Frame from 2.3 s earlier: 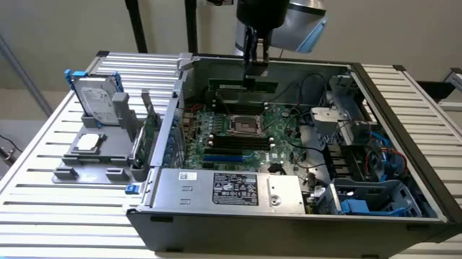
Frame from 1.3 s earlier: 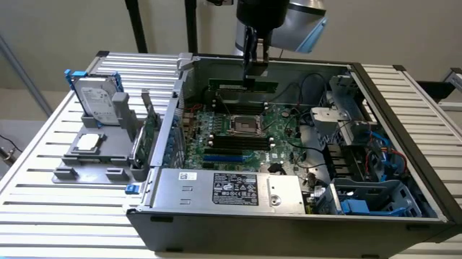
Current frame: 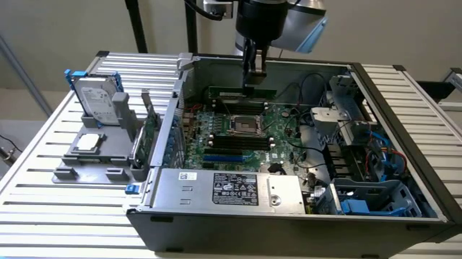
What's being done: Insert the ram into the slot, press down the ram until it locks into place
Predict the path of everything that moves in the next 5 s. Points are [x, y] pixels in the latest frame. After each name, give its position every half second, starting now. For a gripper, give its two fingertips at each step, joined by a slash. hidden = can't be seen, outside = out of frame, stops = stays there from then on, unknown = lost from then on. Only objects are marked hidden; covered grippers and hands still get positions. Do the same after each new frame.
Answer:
green RAM stick: [243, 93] [243, 96] [244, 100] [244, 104] [244, 107] [243, 111] [243, 114] [243, 118] [243, 122] [243, 126] [243, 129]
black robot gripper: [248, 94]/[248, 91] [248, 98]/[248, 94] [249, 101]/[249, 98] [249, 105]/[249, 101] [249, 109]/[249, 105] [248, 112]/[248, 109] [248, 116]/[248, 112] [248, 120]/[248, 116] [248, 123]/[248, 120] [248, 127]/[248, 124] [248, 131]/[248, 127]

